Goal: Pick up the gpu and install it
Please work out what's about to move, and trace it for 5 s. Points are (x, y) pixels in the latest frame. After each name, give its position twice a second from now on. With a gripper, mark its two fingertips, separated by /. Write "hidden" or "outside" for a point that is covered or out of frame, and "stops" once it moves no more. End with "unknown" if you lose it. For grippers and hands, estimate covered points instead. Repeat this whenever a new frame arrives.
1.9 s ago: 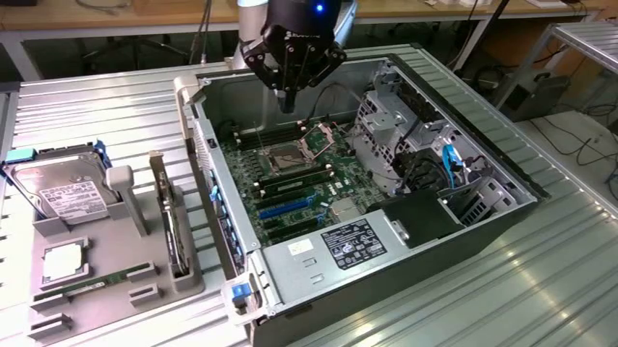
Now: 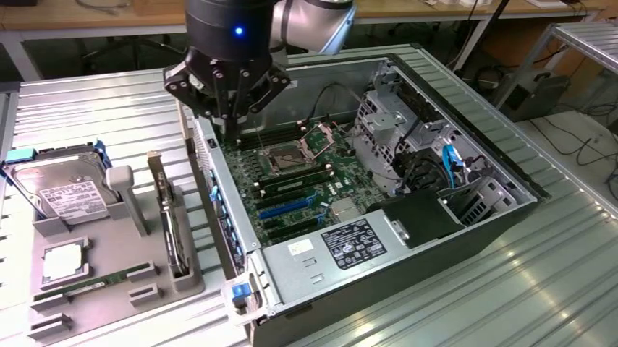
gripper: (231, 135)/(231, 135) (213, 143)/(212, 144) (195, 151)/(194, 151) (175, 160)/(175, 160) (154, 170)/(153, 170) (153, 171)/(152, 171) (153, 171)/(152, 171) (153, 171)/(152, 171) (159, 171)/(146, 173) (166, 178)/(141, 181) (165, 187)/(141, 190)

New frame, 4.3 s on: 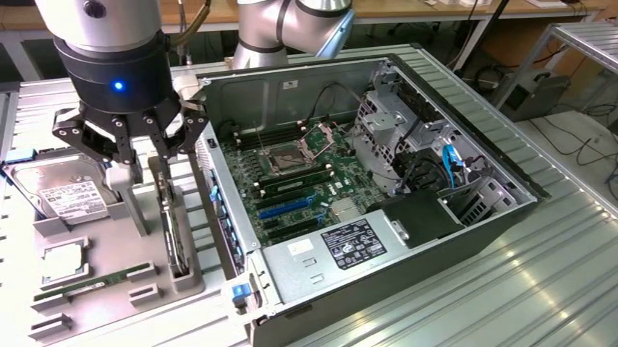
gripper: (164, 174)/(143, 177) (165, 184)/(141, 187) (165, 190)/(141, 194) (165, 196)/(141, 200) (167, 201)/(144, 206) (169, 206)/(146, 210) (171, 209)/(149, 214) (175, 214)/(153, 219) (177, 220)/(157, 224) (179, 225)/(159, 229) (179, 227)/(159, 231)

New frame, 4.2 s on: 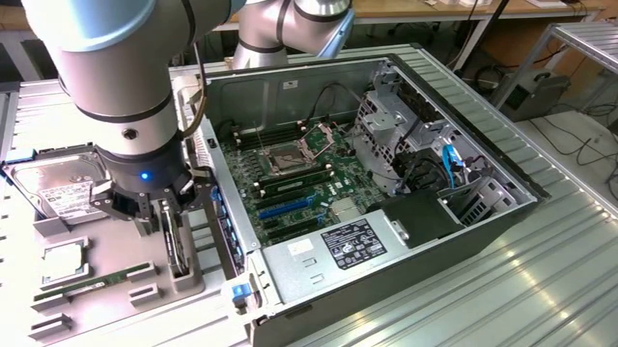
graphics card: (171, 223) (171, 223) (171, 223) (171, 223) (171, 224) (170, 224) (169, 224) (169, 224) (167, 221) (164, 215) (161, 207)
gripper: (178, 222)/(158, 226) (179, 226)/(159, 230) (179, 225)/(159, 229) (179, 226)/(159, 230) (176, 227)/(162, 230) (175, 227)/(163, 230) (176, 227)/(163, 230) (175, 225)/(163, 228) (174, 221)/(162, 223) (172, 214)/(159, 217) (169, 204)/(155, 207)

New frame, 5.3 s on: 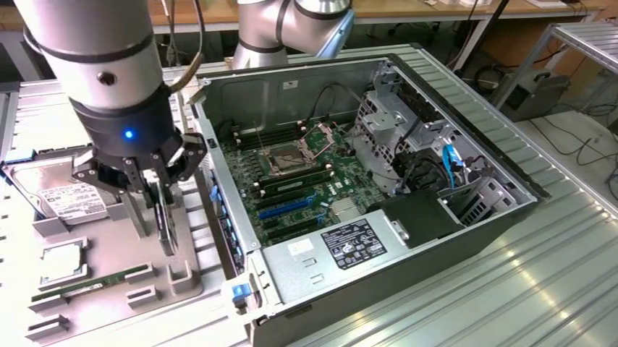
graphics card: (159, 201) (158, 192) (157, 180) (160, 165) (174, 154) (194, 145) (214, 135) (235, 129) (257, 130) (279, 132) (297, 133)
gripper: (167, 198)/(153, 201) (164, 188)/(150, 191) (163, 176)/(148, 180) (166, 160)/(151, 164) (180, 141)/(163, 144) (198, 124)/(182, 127) (221, 119)/(206, 121) (241, 117)/(226, 120) (265, 120)/(251, 123) (284, 123)/(271, 125) (301, 124)/(289, 126)

